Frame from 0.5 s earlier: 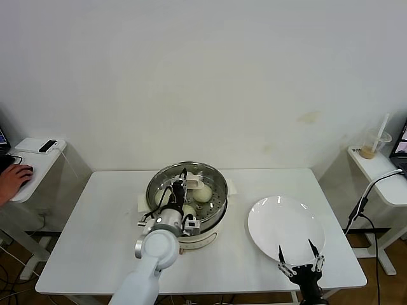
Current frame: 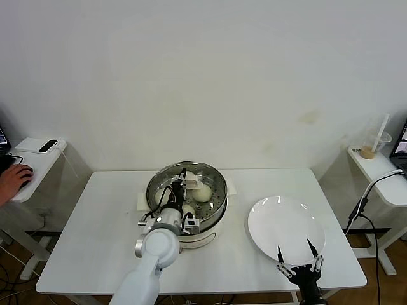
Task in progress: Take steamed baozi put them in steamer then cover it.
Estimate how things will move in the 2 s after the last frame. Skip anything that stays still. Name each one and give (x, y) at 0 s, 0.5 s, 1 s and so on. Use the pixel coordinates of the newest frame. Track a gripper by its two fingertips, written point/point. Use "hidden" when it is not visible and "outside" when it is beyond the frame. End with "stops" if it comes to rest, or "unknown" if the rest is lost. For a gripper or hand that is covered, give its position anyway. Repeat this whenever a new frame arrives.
robot's left gripper: (184, 168)/(185, 170) (183, 166)/(186, 178) (178, 172)/(186, 191) (139, 187)/(166, 200) (105, 216)/(137, 218)

